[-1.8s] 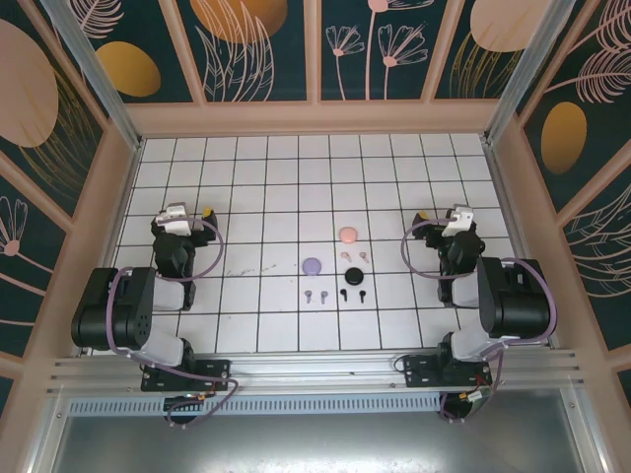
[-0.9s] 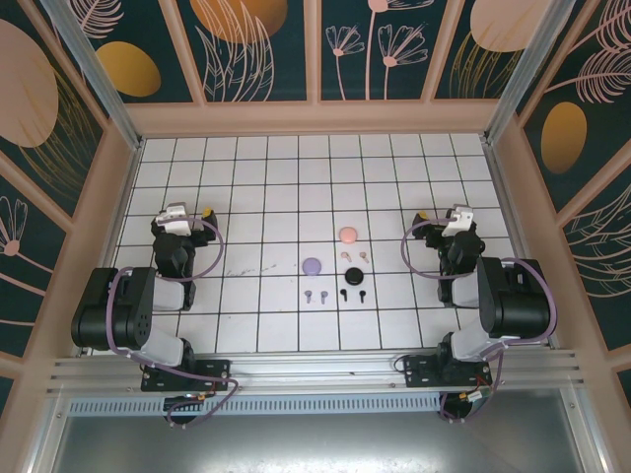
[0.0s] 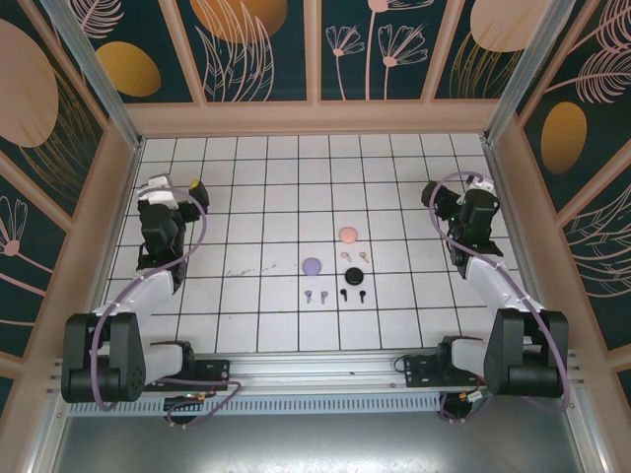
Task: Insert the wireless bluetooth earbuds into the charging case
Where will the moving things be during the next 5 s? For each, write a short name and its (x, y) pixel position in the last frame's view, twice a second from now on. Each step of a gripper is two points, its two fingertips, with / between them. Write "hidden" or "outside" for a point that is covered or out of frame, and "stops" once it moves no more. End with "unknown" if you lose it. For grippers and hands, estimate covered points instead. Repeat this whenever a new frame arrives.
pink round charging case: (348, 235) (348, 235) (348, 235) (348, 235) (349, 235) (349, 235) (348, 235) (343, 227) (338, 218) (338, 214) (341, 226)
robot's left gripper: (158, 191)/(193, 182) (176, 186)/(202, 170) (215, 185)/(238, 171) (226, 197)/(248, 179) (230, 195)/(252, 179) (233, 196)/(256, 181) (235, 196)/(257, 181) (235, 196)/(257, 181) (237, 190)/(256, 173) (237, 189)/(257, 172) (242, 193)/(260, 175)
robot's right gripper: (434, 184)/(463, 199) (371, 193)/(398, 196) (345, 211)/(373, 209) (343, 228)/(369, 223) (341, 235)/(364, 228) (341, 238)/(363, 230) (339, 240)/(359, 232) (341, 237)/(354, 233) (324, 215)/(338, 214) (329, 217)/(343, 217) (331, 225)/(350, 227)

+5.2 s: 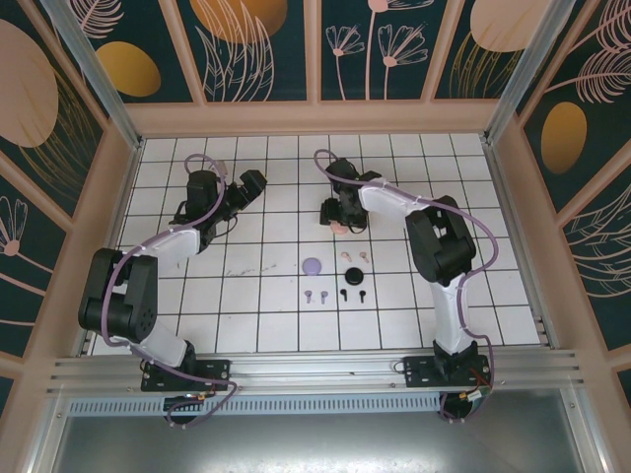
robot's right gripper: (328, 221)/(352, 223) (326, 201)/(351, 203) (322, 213)/(346, 216) (317, 217)/(339, 220) (303, 218)/(325, 218) (300, 240)/(323, 238) (310, 246)/(333, 245) (318, 237)/(341, 237) (318, 216)/(341, 218) (316, 220)/(340, 221) (318, 225)/(341, 224)

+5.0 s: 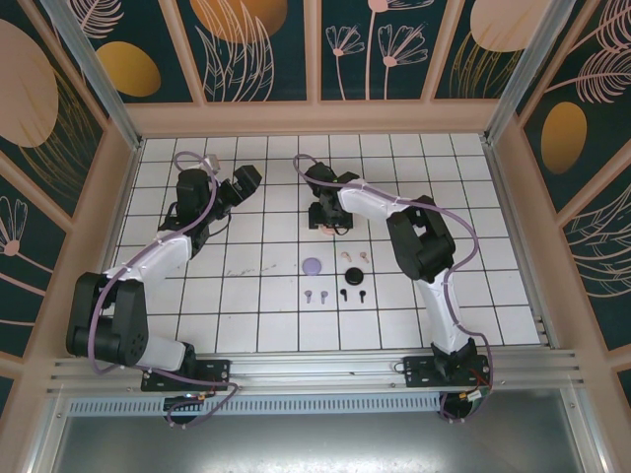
pink round charging case: (328, 226) (328, 226) (328, 227) (320, 204) (311, 181) (303, 168) (300, 169) (301, 170) (303, 173) (306, 181) (311, 183)
robot's left gripper: (237, 188)/(257, 172) (237, 190)/(256, 174) (235, 191)/(255, 175) (247, 190)/(264, 178) (281, 195)/(291, 189) (294, 183)/(303, 180) (297, 172)/(304, 171) (298, 172)/(302, 171) (300, 171)/(303, 171) (304, 181)/(306, 180) (313, 189)/(315, 189)
robot's right gripper: (318, 224)/(341, 224) (318, 228)/(339, 224) (321, 227)/(334, 225) (328, 204)/(340, 207) (312, 155)/(321, 166) (299, 161)/(308, 171) (296, 163)/(305, 173) (296, 163)/(305, 173) (295, 157)/(310, 175) (332, 154)/(348, 171) (336, 168)/(356, 172)

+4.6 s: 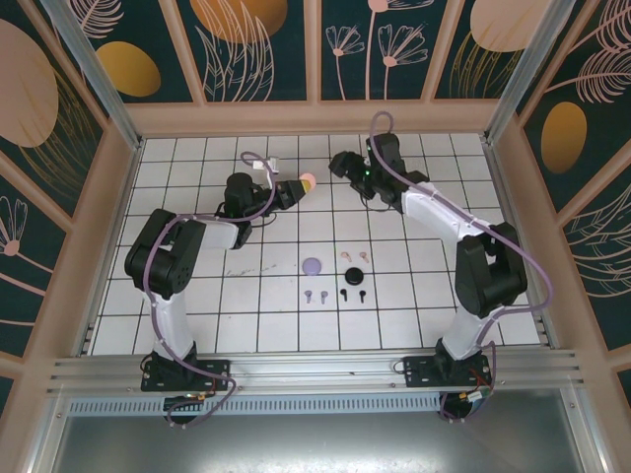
pink round charging case: (307, 182) (312, 183) (317, 183) (322, 183) (322, 189) (322, 188) (322, 184) (321, 180) stops
robot's left gripper: (306, 185)/(308, 184) (314, 189)/(316, 189) (319, 190)/(320, 190) (321, 186)/(322, 186) (320, 192)/(321, 192) (320, 191)/(321, 191) (319, 189)/(321, 189) stops
robot's right gripper: (334, 165)/(352, 180) (333, 169)/(352, 171) (327, 187)/(343, 185) (324, 194)/(339, 191) (329, 186)/(342, 184) (327, 186)/(339, 184) (331, 187)/(341, 186) (339, 191)/(349, 192) (336, 182)/(345, 182) (330, 183)/(337, 183) (327, 182)/(332, 182)

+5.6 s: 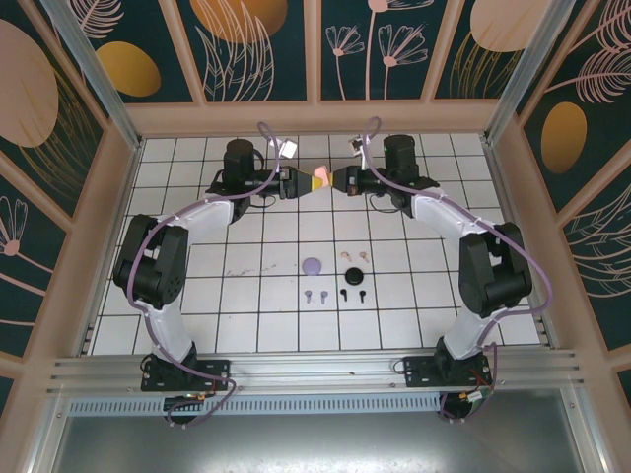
pink round charging case: (321, 177) (331, 173) (335, 171) (321, 177) (316, 177) (314, 179) (314, 183) (313, 183) (300, 168) (284, 160) (279, 159)
robot's left gripper: (318, 180)/(321, 182) (311, 161)/(320, 169) (310, 178)/(317, 183) (311, 180)/(316, 185) (313, 180)/(316, 184) (312, 182)/(314, 184) (312, 182)/(313, 183) (312, 190)/(314, 191) (302, 170)/(305, 173) (282, 167)/(286, 170) (282, 162)/(286, 166)
robot's right gripper: (327, 179)/(328, 179) (345, 161)/(345, 161) (345, 172)/(345, 172) (328, 175)/(328, 175) (323, 176)/(323, 176) (321, 176)/(321, 176) (320, 175)/(321, 175) (340, 175)/(355, 168) (352, 215)/(370, 214) (338, 240)/(352, 236) (337, 250)/(350, 245)

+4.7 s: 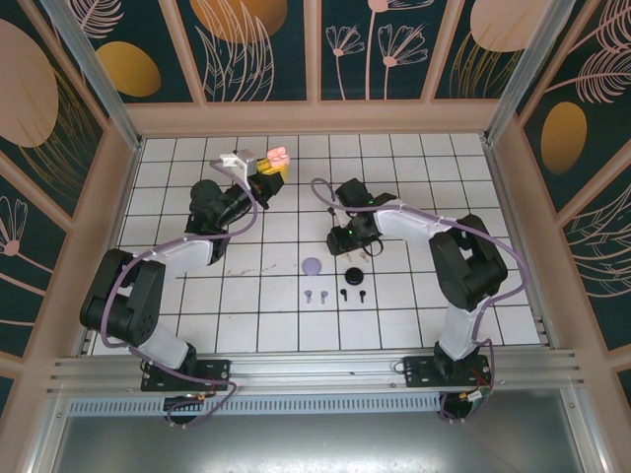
pink round charging case: (278, 159) (280, 159) (280, 158) (280, 158) (280, 158) (280, 158) (280, 158) (280, 158) (280, 158) (284, 160) (294, 161)
robot's left gripper: (280, 162)/(285, 166) (282, 162)/(286, 166) (282, 162)/(286, 166) (282, 162)/(286, 165) (283, 162)/(287, 165) (283, 162)/(287, 166) (283, 162)/(287, 166) (283, 162)/(287, 165) (283, 161)/(287, 164) (285, 165)/(289, 169) (295, 165)/(299, 171)
robot's right gripper: (335, 248)/(348, 244) (339, 251)/(352, 246) (340, 254)/(351, 250) (341, 255)/(352, 250) (341, 255)/(351, 250) (341, 255)/(351, 251) (341, 255)/(350, 252) (342, 255)/(347, 253) (346, 245)/(350, 244) (338, 178)/(342, 177) (329, 136)/(333, 135)

